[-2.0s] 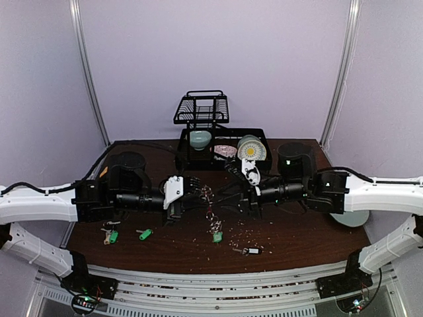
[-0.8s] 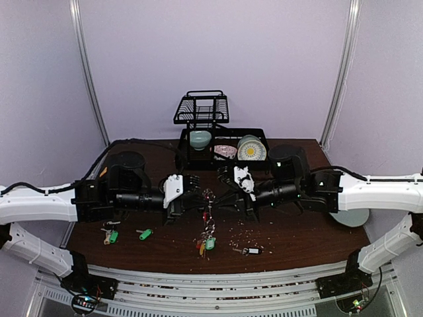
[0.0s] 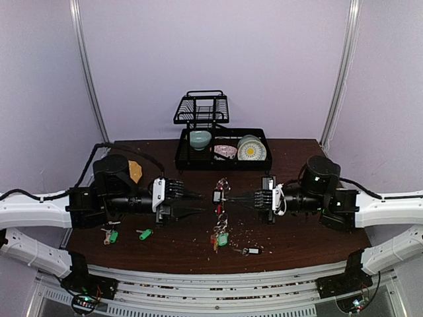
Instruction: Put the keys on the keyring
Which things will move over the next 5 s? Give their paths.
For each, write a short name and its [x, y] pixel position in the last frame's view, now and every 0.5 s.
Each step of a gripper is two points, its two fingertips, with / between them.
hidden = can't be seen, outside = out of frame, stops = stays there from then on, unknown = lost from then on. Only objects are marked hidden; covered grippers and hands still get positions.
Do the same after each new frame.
keyring with red handle and tagged keys: [221, 213] [219, 210] [221, 205] [218, 211] [214, 216] [215, 212] [219, 210] [211, 205] [202, 206] [200, 210] [200, 209]
left gripper: [204, 197]/[207, 211] [210, 189]/[211, 203] [215, 182]/[214, 197] [215, 188]/[214, 200] [215, 194]/[214, 203] [217, 196]/[217, 201] [217, 196]/[217, 199] [207, 193]/[207, 198] [199, 194]/[199, 198] [198, 197]/[198, 200] [198, 197]/[198, 201]
right gripper: [224, 197]/[224, 201] [222, 189]/[222, 192] [220, 190]/[220, 193] [220, 194]/[220, 197] [219, 198]/[219, 201] [220, 198]/[220, 201] [220, 196]/[220, 200] [237, 187]/[232, 197] [252, 212]/[252, 222] [248, 245]/[257, 252] [241, 251]/[250, 261]

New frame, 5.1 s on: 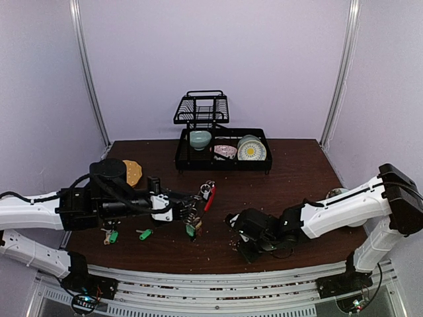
key with black tag: [249, 251] [249, 251] [249, 251] [249, 251] [235, 240] [218, 227] [204, 215] [202, 204] stops
right gripper: [241, 251]/[250, 262] [242, 253]/[250, 265] [243, 254]/[252, 265] [245, 255]/[253, 265] [231, 240]/[237, 248] [215, 222]/[217, 227] [201, 204]/[201, 208] [201, 194]/[201, 197] [201, 193]/[201, 196] stops

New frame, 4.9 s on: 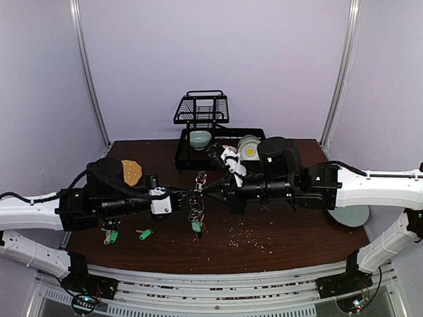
keyring with red handle and tagged keys: [198, 203] [198, 208] [200, 207] [202, 202] [202, 197] [206, 198] [210, 199] [211, 213] [209, 211] [205, 207] [200, 205]
key with black tag: [202, 200] [202, 206] [203, 204] [207, 199] [211, 197] [215, 197] [219, 197] [219, 201] [213, 201] [210, 199] [209, 196]
left gripper: [198, 191]/[198, 194] [195, 193]/[195, 197] [199, 189]/[199, 191] [201, 184]/[201, 187] [201, 181]/[202, 185] [202, 178]/[204, 187] [203, 176]/[206, 190] [209, 186]/[210, 192] [208, 189]/[208, 191] [206, 186]/[206, 189] [205, 183]/[205, 186]
right gripper: [202, 190]/[202, 193] [200, 195]/[200, 198] [207, 186]/[206, 193] [211, 176]/[209, 187] [205, 181]/[204, 192] [208, 181]/[207, 188] [211, 180]/[211, 185] [212, 187]/[212, 190] [213, 189]/[213, 193] [212, 186]/[211, 193] [210, 182]/[209, 194]

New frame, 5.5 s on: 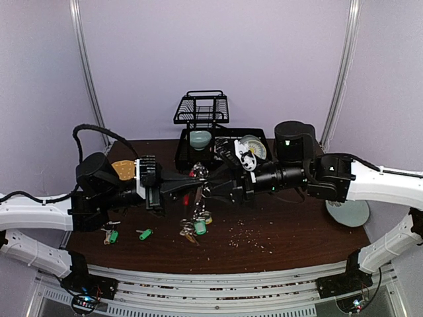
keyring with red handle and tagged keys: [196, 203] [194, 203] [198, 201] [206, 198] [211, 199] [214, 202] [216, 205] [213, 209] [209, 210] [205, 208] [204, 202]
key with black tag: [207, 193] [207, 195] [207, 192] [206, 190] [210, 191] [215, 192] [220, 194] [218, 197] [215, 198] [210, 199] [207, 196]
left gripper: [204, 180]/[204, 183] [203, 178]/[203, 181] [203, 178]/[203, 181] [203, 178]/[203, 180] [205, 177]/[205, 182] [207, 176]/[207, 184] [209, 176]/[210, 186] [210, 183]/[210, 189] [209, 187]/[209, 190] [205, 186]/[205, 188] [203, 185]/[203, 188]
right gripper: [208, 178]/[207, 194] [208, 173]/[207, 182] [204, 174]/[204, 180] [205, 173]/[204, 180] [208, 175]/[207, 182] [211, 179]/[211, 184] [214, 182]/[214, 186] [214, 183]/[214, 187] [212, 182]/[212, 187] [209, 180]/[209, 186] [207, 180]/[207, 186]

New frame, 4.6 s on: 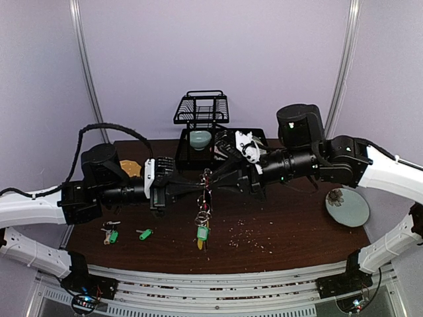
keyring with red handle and tagged keys: [205, 207] [203, 202] [197, 204] [191, 207] [197, 203] [198, 200] [199, 200] [205, 197] [211, 199] [213, 208] [211, 214]
left gripper: [205, 186]/[205, 188] [203, 185]/[203, 187] [204, 183]/[204, 186] [204, 180]/[204, 184] [202, 178]/[202, 181] [200, 176]/[200, 179] [201, 177]/[201, 180] [202, 177]/[202, 181] [201, 174]/[203, 184] [206, 183]/[206, 189] [206, 188]/[206, 191]
right gripper: [209, 180]/[209, 186] [207, 180]/[207, 187] [207, 182]/[207, 187] [206, 183]/[206, 188] [204, 178]/[205, 189] [202, 173]/[203, 184] [202, 166]/[202, 176] [203, 175]/[203, 178] [210, 181]/[210, 185] [211, 185]/[211, 189] [209, 186]/[209, 190]

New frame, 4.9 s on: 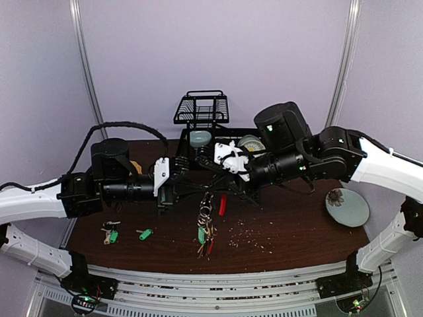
keyring with red handle and tagged keys: [211, 214] [210, 217] [211, 213] [208, 211] [204, 208] [196, 202] [200, 202] [203, 201] [205, 198] [210, 195] [213, 202]
key with black tag: [213, 201] [213, 205] [212, 202] [211, 201] [209, 199] [202, 190] [204, 189] [205, 189] [209, 187] [211, 189] [211, 193]
left gripper: [206, 188]/[206, 190] [206, 191]/[206, 193] [205, 187]/[205, 189] [204, 184]/[204, 186] [202, 180]/[202, 183] [200, 169]/[200, 172] [200, 169]/[200, 172] [199, 169]/[199, 172] [196, 167]/[198, 178] [199, 166]/[202, 179] [203, 174]/[204, 183]
right gripper: [209, 186]/[209, 190] [209, 186]/[208, 192] [211, 186]/[211, 191] [210, 185]/[209, 190] [207, 183]/[207, 188] [202, 177]/[201, 185] [202, 174]/[201, 181] [201, 172]/[200, 177] [206, 170]/[206, 174] [209, 175]/[209, 179] [209, 179]/[209, 182]

